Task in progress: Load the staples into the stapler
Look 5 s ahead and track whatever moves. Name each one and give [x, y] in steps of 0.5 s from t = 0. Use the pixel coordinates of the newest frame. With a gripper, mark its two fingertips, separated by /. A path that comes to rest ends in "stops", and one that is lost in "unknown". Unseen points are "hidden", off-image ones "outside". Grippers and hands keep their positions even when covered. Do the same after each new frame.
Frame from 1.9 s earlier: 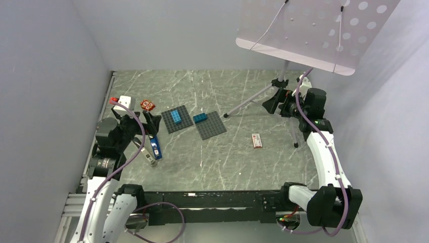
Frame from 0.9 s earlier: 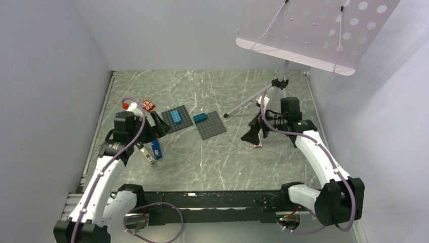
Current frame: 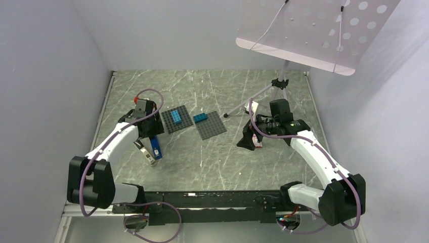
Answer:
robot's left gripper: [147, 136]/[161, 132] [149, 139]/[158, 136] [149, 138]/[158, 136] [148, 139]/[158, 136] [149, 121]/[166, 120] [177, 144]/[187, 145] [178, 140]/[188, 142] [180, 138]/[190, 141] [185, 139]/[196, 143] [180, 137]/[192, 143] [188, 140]/[196, 144]
robot's right gripper: [237, 144]/[243, 129] [237, 144]/[243, 129] [237, 144]/[243, 129] [237, 144]/[243, 129] [245, 141]/[256, 127] [254, 143]/[267, 137] [250, 146]/[261, 141] [237, 152]/[244, 146] [257, 145]/[253, 128] [255, 148]/[247, 134] [253, 147]/[248, 136]

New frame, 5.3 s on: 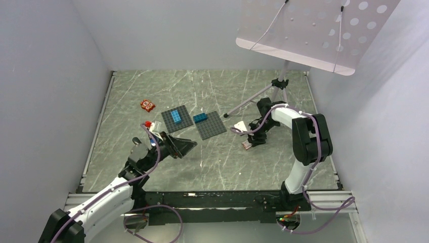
red and white staple box: [249, 143] [240, 150] [230, 155] [225, 155] [224, 154] [224, 155] [225, 155] [225, 156] [225, 158] hidden [228, 158]
robot's left gripper: [191, 140]/[196, 142] [200, 149]/[204, 149] [207, 152]/[210, 151] [213, 153]/[216, 150] [215, 154]/[218, 151] [217, 154]/[220, 150] [218, 156]/[222, 152] [220, 157]/[223, 153] [220, 159]/[224, 154] [223, 157]/[227, 152] [221, 160]/[225, 156]
robot's right gripper: [252, 147]/[249, 139] [244, 153]/[242, 146] [231, 157]/[230, 150] [226, 158]/[225, 150] [224, 157]/[223, 150] [224, 157]/[223, 149] [225, 158]/[225, 151] [226, 159]/[225, 151] [226, 161]/[226, 154] [224, 162]/[224, 153] [229, 158]/[228, 145]

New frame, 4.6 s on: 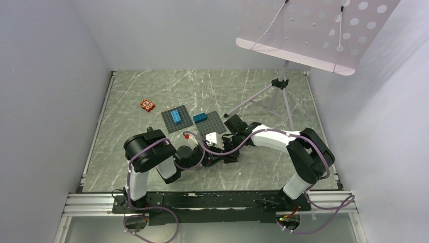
robot's left gripper: [223, 157]/[227, 152] [221, 160]/[225, 156] [221, 160]/[225, 156] [224, 159]/[227, 155] [225, 158]/[229, 154] [223, 161]/[226, 157] [218, 153]/[226, 153] [210, 152]/[221, 161] [220, 154]/[228, 166] [224, 153]/[230, 163] [225, 154]/[230, 161]
robot's right gripper: [224, 163]/[223, 153] [230, 158]/[228, 144] [234, 162]/[230, 149] [232, 161]/[230, 153] [233, 161]/[230, 153] [233, 161]/[230, 148] [236, 146]/[238, 137] [237, 146]/[241, 143] [237, 150]/[242, 147] stops

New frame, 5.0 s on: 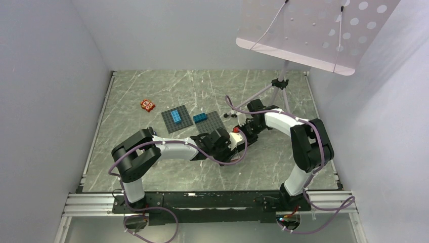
red and white staple box: [233, 156] [233, 156] [233, 156] [233, 156] [233, 156] [231, 154] [228, 150] [226, 148] stops
inner tray of staples: hidden hidden hidden hidden [240, 151] [244, 149] [248, 146] stops
robot's left gripper: [225, 154]/[229, 161] [225, 155]/[230, 161] [225, 155]/[230, 161] [226, 155]/[230, 161] [225, 154]/[230, 160] [225, 154]/[230, 160] [221, 149]/[226, 156] [215, 142]/[223, 151] [201, 134]/[216, 144] [165, 139]/[182, 136] [146, 139]/[160, 135]
robot's right gripper: [237, 151]/[242, 148] [238, 154]/[240, 153] [238, 154]/[238, 154] [242, 152]/[242, 152] [247, 149]/[247, 149] [251, 148]/[251, 148] [254, 145]/[255, 145] [253, 141]/[257, 139] [248, 137]/[253, 132] [246, 141]/[250, 132] [245, 141]/[250, 132]

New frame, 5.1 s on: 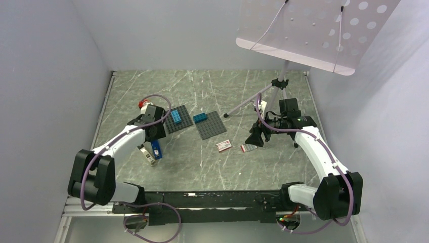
blue stapler: [154, 143] [154, 143] [156, 143] [186, 149] [212, 163] [218, 159] [221, 158] [227, 159] [236, 165] [237, 165] [239, 161]
robot's left gripper: [147, 138]/[159, 135] [147, 134]/[156, 133] [152, 132]/[156, 131] [187, 136]/[191, 139] [219, 156]/[219, 161] [223, 152]/[224, 158] [222, 151]/[224, 157] [216, 155]/[218, 161] [213, 163]/[215, 168] [208, 167]/[211, 171] [214, 163]/[216, 165]
robot's right gripper: [245, 141]/[249, 132] [245, 141]/[249, 132] [245, 142]/[249, 132] [246, 154]/[246, 137] [236, 168]/[229, 148] [231, 167]/[226, 150] [229, 160]/[226, 152] [238, 160]/[236, 152] [261, 167]/[260, 160] [266, 168]/[264, 161] [272, 167]/[271, 160]

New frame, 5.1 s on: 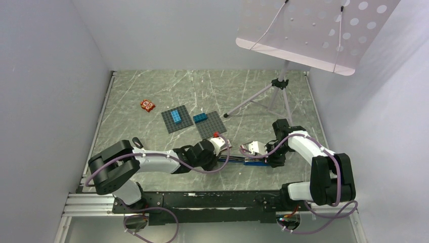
robot's left gripper: [214, 163]/[216, 165] [213, 164]/[217, 167] [208, 174]/[212, 179] [202, 175]/[206, 178] [212, 162]/[213, 163] [214, 165]/[215, 165] [205, 146]/[210, 149] [171, 140]/[186, 143] [144, 146]/[163, 141] [127, 142]/[141, 133] [132, 144]/[142, 138]
robot's right gripper: [272, 167]/[271, 160] [272, 167]/[271, 160] [269, 168]/[267, 161] [268, 168]/[266, 161] [268, 168]/[266, 161] [266, 168]/[265, 161] [262, 170]/[260, 158] [257, 156]/[258, 137] [245, 141]/[249, 127] stops

